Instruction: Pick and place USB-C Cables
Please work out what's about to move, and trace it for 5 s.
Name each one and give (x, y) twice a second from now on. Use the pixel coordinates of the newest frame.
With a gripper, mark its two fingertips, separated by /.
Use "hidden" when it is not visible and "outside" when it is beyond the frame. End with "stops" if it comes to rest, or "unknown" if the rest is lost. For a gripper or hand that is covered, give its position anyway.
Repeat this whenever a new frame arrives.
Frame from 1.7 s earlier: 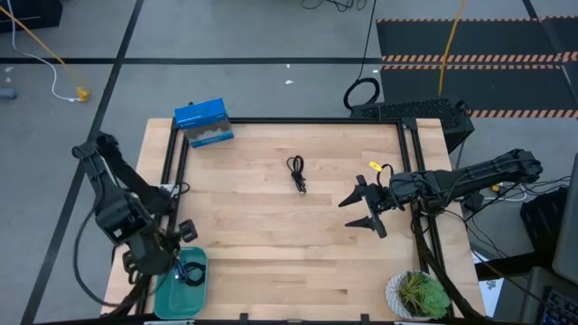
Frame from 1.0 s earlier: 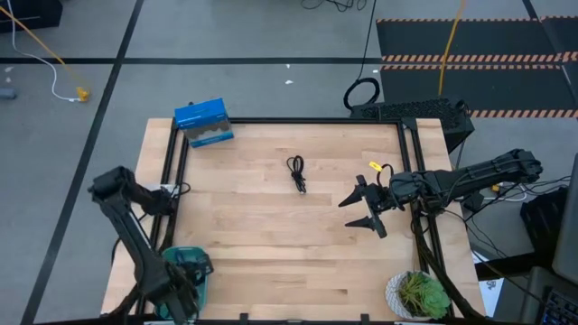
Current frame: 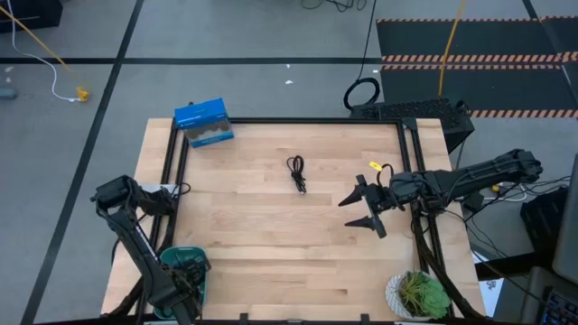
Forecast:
black bundled cable: (297, 173) (297, 173) (297, 173) (297, 173) (297, 173) (297, 173) (297, 173) (297, 171) (296, 169) (293, 172) (287, 184)
robot's left gripper: (188, 269)/(175, 276) (201, 265)/(195, 272) (221, 212)/(221, 214) (232, 192)/(232, 193) (248, 199)/(248, 199) (250, 190)/(250, 191) (251, 185)/(251, 187) (253, 184)/(254, 185) stops
robot's right gripper: (345, 224)/(339, 206) (338, 208)/(338, 190) (322, 194)/(324, 176) (298, 187)/(303, 171) (297, 192)/(301, 176) (293, 192)/(298, 176) (292, 190)/(299, 174) (295, 187)/(302, 172) (299, 181)/(302, 175) (300, 178)/(301, 177) (298, 187)/(298, 186)

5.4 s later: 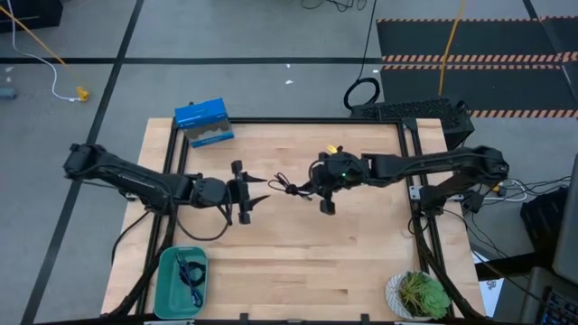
black bundled cable: (289, 187) (297, 189) (302, 197) (307, 204) (307, 207) (307, 207) (308, 208) (309, 208) (307, 206) (288, 207) (256, 212)
robot's left gripper: (267, 181)/(269, 195) (281, 185)/(282, 203) (295, 187)/(295, 206) (296, 193)/(296, 216) (295, 196)/(293, 219) (297, 192)/(296, 212) (298, 200)/(297, 210) (298, 201)/(297, 207) (297, 197)/(297, 199) (273, 200)/(273, 202) (238, 205)/(238, 207)
robot's right gripper: (302, 188)/(302, 187) (311, 191)/(311, 190) (321, 197)/(321, 196) (326, 207)/(326, 206) (324, 206)/(324, 205) (323, 206)/(323, 205) (323, 206)/(323, 205) (323, 206)/(323, 205) (322, 210)/(321, 205) (323, 217)/(320, 197) (328, 218)/(325, 198)

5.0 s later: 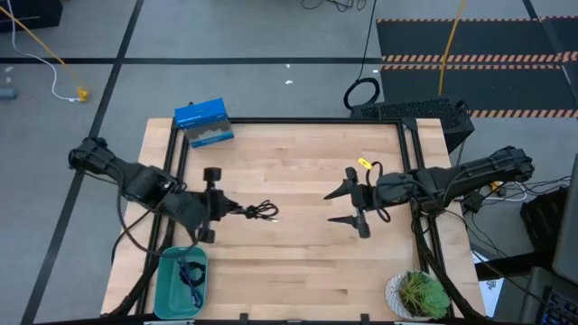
black bundled cable: (256, 212) (226, 236) (200, 250) (174, 264) (174, 280) (178, 292) stops
robot's left gripper: (238, 205)/(238, 207) (208, 228)/(207, 230) (168, 268)/(169, 270) (150, 274)/(151, 276) (160, 272)/(162, 273) (167, 272)/(170, 275) (170, 277)/(177, 286) (209, 251)/(210, 257) (240, 192)/(241, 199) (268, 183)/(268, 190) (267, 182)/(267, 189)
robot's right gripper: (328, 218)/(325, 198) (330, 219)/(327, 199) (330, 219)/(327, 199) (330, 219)/(327, 199) (330, 219)/(327, 199) (330, 219)/(327, 199) (330, 219)/(327, 199) (327, 210)/(326, 195) (332, 199)/(332, 198) (335, 200)/(335, 200) (344, 192)/(344, 192)

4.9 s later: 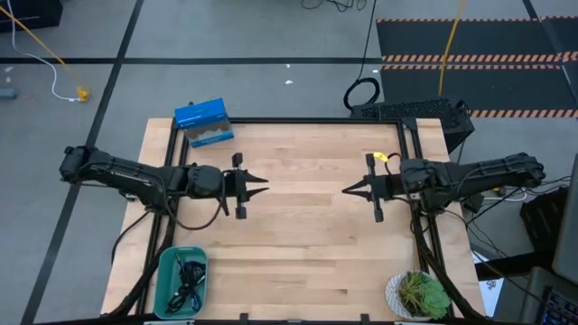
robot's left gripper: (268, 182)/(268, 189) (261, 182)/(261, 185) (248, 187)/(248, 187) (242, 190)/(242, 190) (242, 190)/(242, 191) (242, 189)/(242, 189) (242, 190)/(242, 190) (241, 192)/(241, 192) (242, 192)/(242, 193) (241, 192)/(241, 193) (228, 191)/(228, 191)
robot's right gripper: (342, 193)/(342, 193) (349, 190)/(349, 190) (350, 190)/(350, 190) (350, 188)/(350, 188) (354, 188)/(354, 188) (359, 188)/(359, 188) stops

